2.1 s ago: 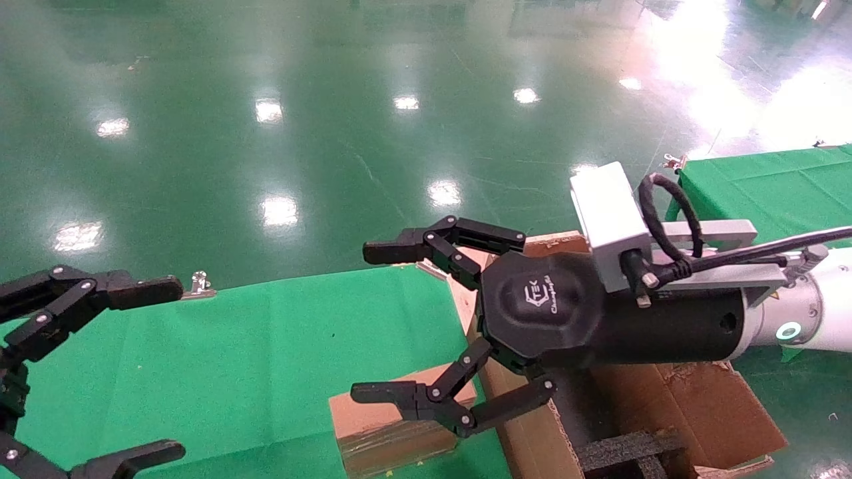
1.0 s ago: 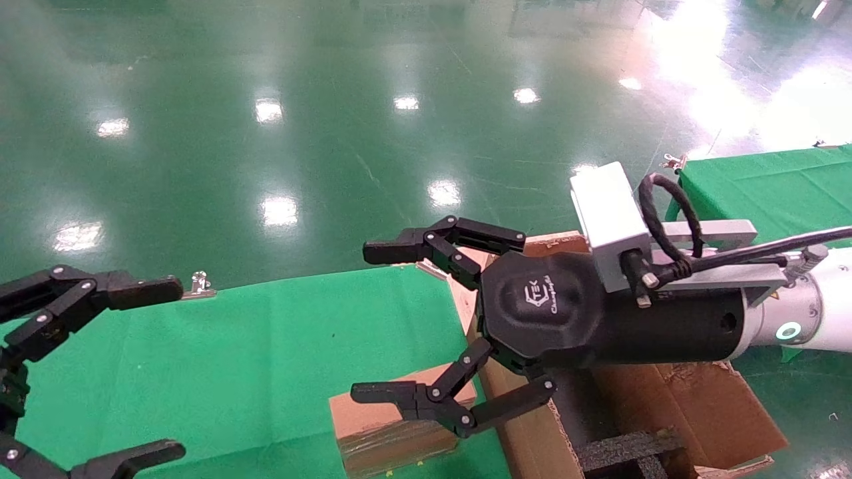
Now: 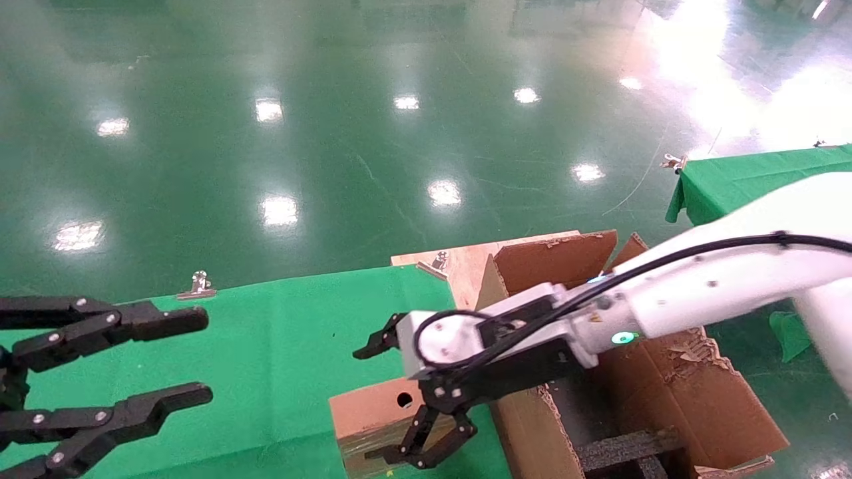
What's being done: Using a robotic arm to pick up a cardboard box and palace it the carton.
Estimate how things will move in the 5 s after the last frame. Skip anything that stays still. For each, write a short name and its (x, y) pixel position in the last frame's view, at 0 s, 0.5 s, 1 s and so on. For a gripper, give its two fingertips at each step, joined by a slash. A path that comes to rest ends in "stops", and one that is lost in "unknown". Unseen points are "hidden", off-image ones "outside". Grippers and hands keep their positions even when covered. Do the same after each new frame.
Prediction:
small brown cardboard box: (402, 419) (402, 419) (402, 419) (402, 419) (397, 406) (375, 342) (454, 300) (560, 266) (647, 242) (659, 260) (664, 289)
robot's left gripper: (104, 421)/(104, 342) (113, 389)/(113, 367) (114, 382)/(114, 373) (112, 396)/(112, 360) (99, 431)/(99, 336) (79, 461)/(83, 320) (73, 469)/(78, 317) stops
robot's right gripper: (377, 447)/(365, 370) (414, 438)/(392, 374) (421, 431)/(398, 370) (417, 428)/(397, 376) (406, 417)/(396, 387) (388, 346)/(382, 329) (403, 249)/(397, 233) (520, 224)/(517, 210) (663, 248)/(662, 235) (674, 259)/(675, 247) (673, 285)/(677, 276)

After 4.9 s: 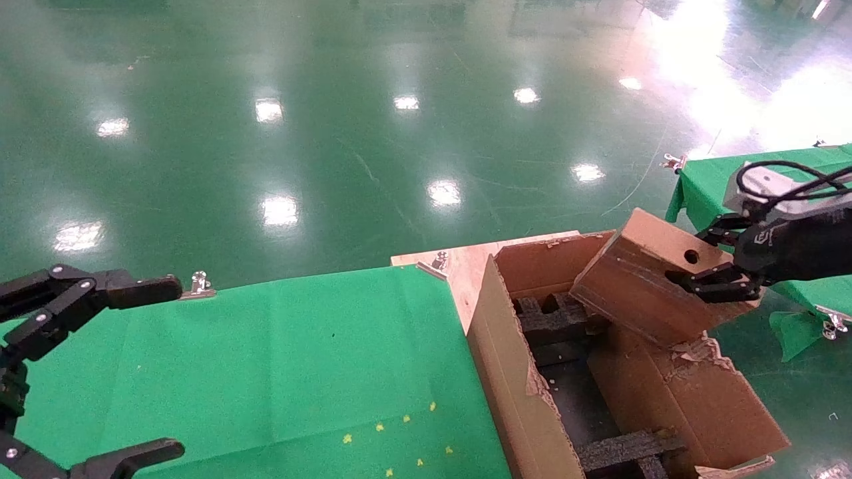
small brown cardboard box: (663, 279) (670, 327) (688, 332) (688, 336) (674, 343) (655, 355) (644, 367) (639, 375) (638, 377) (633, 382) (627, 387)
robot's right gripper: (673, 278)/(676, 268) (678, 310)/(685, 305) (701, 311)/(711, 307) (697, 309)/(707, 306) (679, 321)/(688, 318) (654, 336)/(663, 333) (640, 355)/(648, 352) (634, 370)/(642, 367) (632, 370)/(643, 366) (624, 350)/(648, 341) (589, 266)/(627, 249)

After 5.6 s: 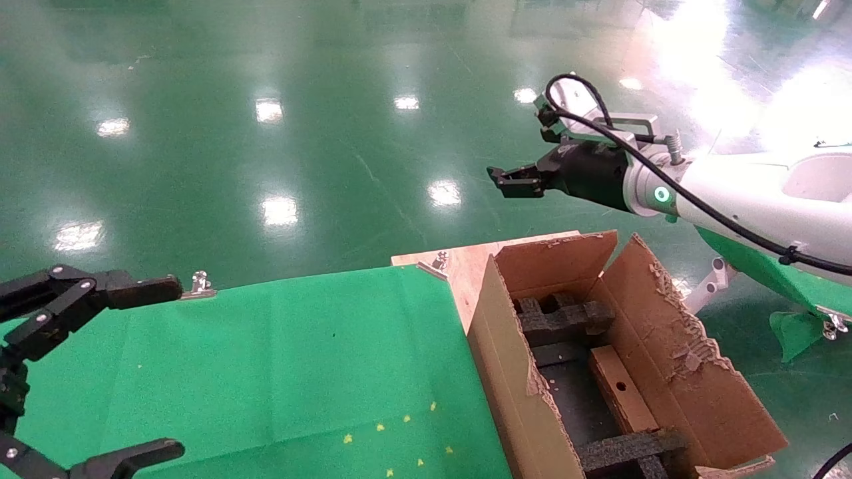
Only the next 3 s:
robot's right gripper: (505, 178)/(546, 148) (499, 188)/(539, 158) (471, 242)/(506, 211) (420, 297)/(450, 258) (368, 342)/(388, 279) (358, 385)/(362, 272) (360, 391)/(363, 271)

